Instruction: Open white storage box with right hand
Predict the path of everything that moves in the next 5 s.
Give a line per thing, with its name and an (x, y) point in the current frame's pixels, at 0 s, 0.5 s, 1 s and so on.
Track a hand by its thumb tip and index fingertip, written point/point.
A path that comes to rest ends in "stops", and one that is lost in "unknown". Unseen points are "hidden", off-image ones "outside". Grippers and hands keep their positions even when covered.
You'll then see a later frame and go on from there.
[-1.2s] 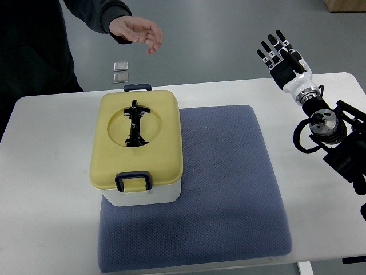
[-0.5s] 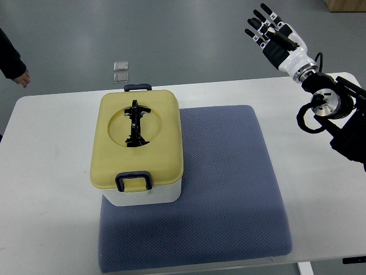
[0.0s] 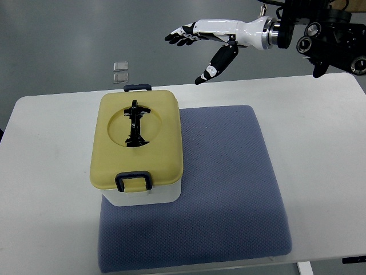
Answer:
yellow lid with black handle: (137, 139) (137, 139) (137, 139) (139, 140) (165, 132) (208, 119) (252, 107) (263, 131) (250, 149) (242, 156) (242, 156)
white and black robot hand (right): (197, 82)/(166, 39) (177, 106)/(125, 85) (163, 117)/(112, 100) (156, 120)/(125, 115) (178, 111)/(161, 111) (220, 97)/(203, 96) (263, 85)/(246, 84) (277, 114)/(261, 112) (263, 133)/(232, 121) (263, 146)/(223, 122) (254, 75)/(239, 29)

